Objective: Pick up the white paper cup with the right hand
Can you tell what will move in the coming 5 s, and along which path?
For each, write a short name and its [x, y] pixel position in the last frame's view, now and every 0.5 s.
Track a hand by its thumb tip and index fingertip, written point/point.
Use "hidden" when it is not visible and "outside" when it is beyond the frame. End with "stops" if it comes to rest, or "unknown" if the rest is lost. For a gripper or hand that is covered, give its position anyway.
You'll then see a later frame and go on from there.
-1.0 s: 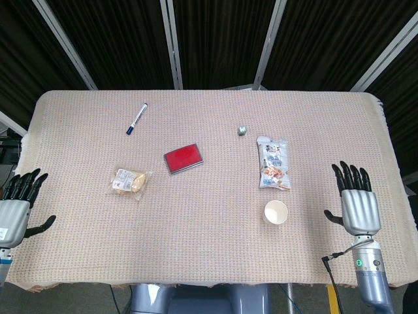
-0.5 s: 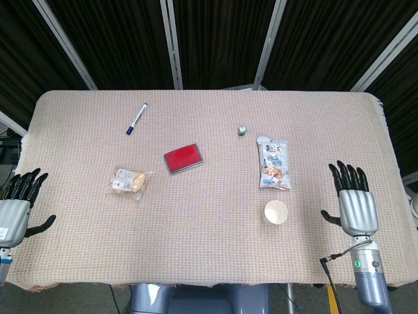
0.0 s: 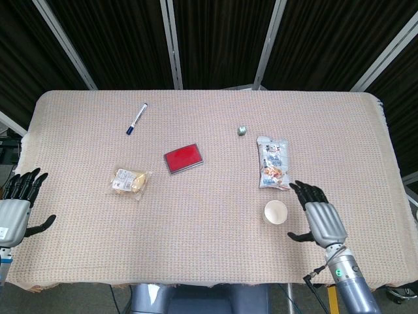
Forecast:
white paper cup: [275, 213] [275, 213] [275, 213] [272, 214] [265, 208] [269, 202] [282, 197] [283, 197] [285, 198] [280, 196] [267, 194]
right robot hand: [289, 234]/[291, 184] [267, 234]/[263, 192] [271, 228]/[270, 198] [269, 223]/[269, 203] [263, 215]/[264, 197] [270, 211]/[274, 189] [287, 213]/[292, 178] [276, 213]/[279, 182] [276, 208]/[277, 187] [269, 204]/[272, 184] [259, 200]/[267, 183]

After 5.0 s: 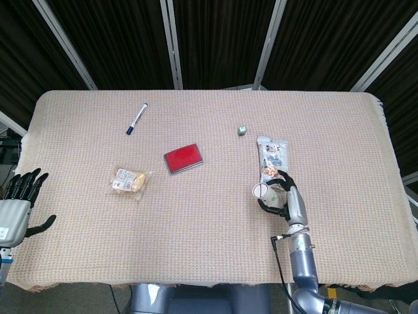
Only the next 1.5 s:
white paper cup: [267, 194] [276, 203] [284, 206] [284, 206]
right robot hand: [259, 200]/[267, 183] [270, 207]/[278, 192] [283, 211]/[295, 187] [304, 207]/[321, 169]

